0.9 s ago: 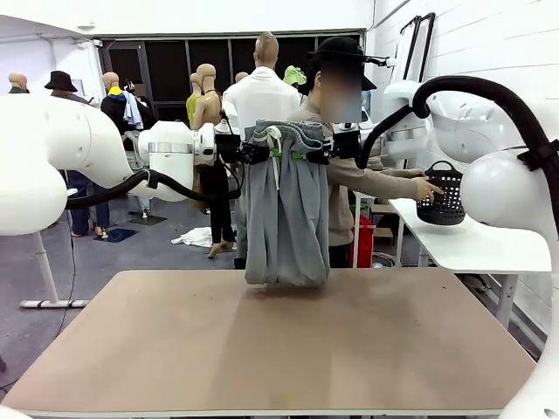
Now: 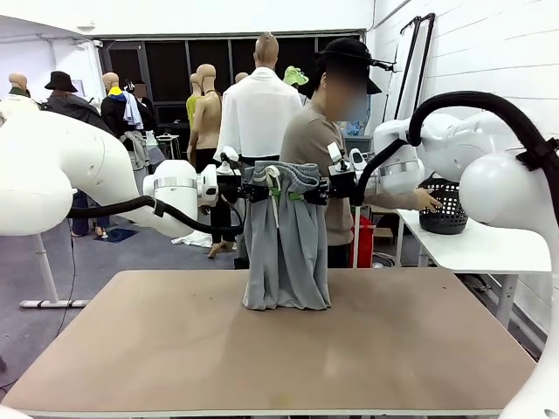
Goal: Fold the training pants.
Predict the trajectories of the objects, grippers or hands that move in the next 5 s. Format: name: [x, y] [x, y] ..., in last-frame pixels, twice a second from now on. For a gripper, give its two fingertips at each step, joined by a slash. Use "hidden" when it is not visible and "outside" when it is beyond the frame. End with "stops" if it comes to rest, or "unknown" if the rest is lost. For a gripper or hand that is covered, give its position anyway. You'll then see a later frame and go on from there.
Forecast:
grey training pants: [286, 236] [286, 245] [286, 248] [286, 252] [286, 265] [286, 281] [286, 285] stops
robot's left gripper: [281, 189]/[281, 188] [278, 211]/[278, 210] [278, 216]/[278, 216] [278, 218]/[278, 218] [277, 245]/[276, 245] [278, 270]/[277, 271] [279, 274]/[278, 275] [280, 272]/[279, 273] [280, 268]/[280, 270] [279, 271]/[279, 273] [280, 265]/[279, 267]
robot's right gripper: [290, 192]/[290, 194] [291, 214]/[291, 215] [291, 219]/[291, 220] [292, 221]/[292, 222] [293, 244]/[292, 244] [294, 270]/[294, 270] [294, 274]/[294, 273] [296, 272]/[295, 272] [297, 269]/[297, 268] stops

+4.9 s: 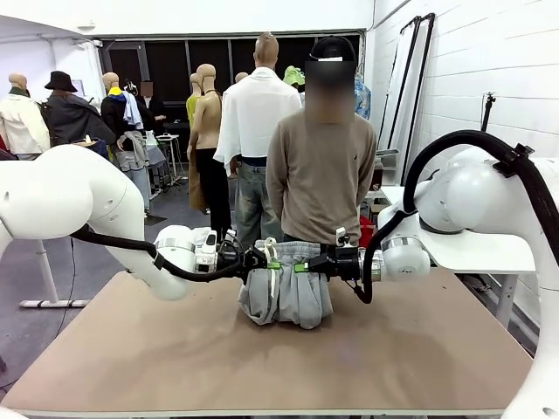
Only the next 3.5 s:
robot's left gripper: [280, 267]/[279, 269] [280, 264]/[280, 266] [282, 271]/[281, 273] [281, 274]/[281, 277] [277, 272]/[276, 279] [271, 265]/[265, 284] [252, 256]/[245, 282] [243, 251]/[236, 278]
robot's right gripper: [295, 270]/[295, 269] [294, 268]/[294, 266] [295, 275]/[295, 273] [296, 277]/[295, 275] [300, 279]/[297, 273] [312, 281]/[304, 266] [325, 279]/[314, 261] [330, 276]/[318, 258]

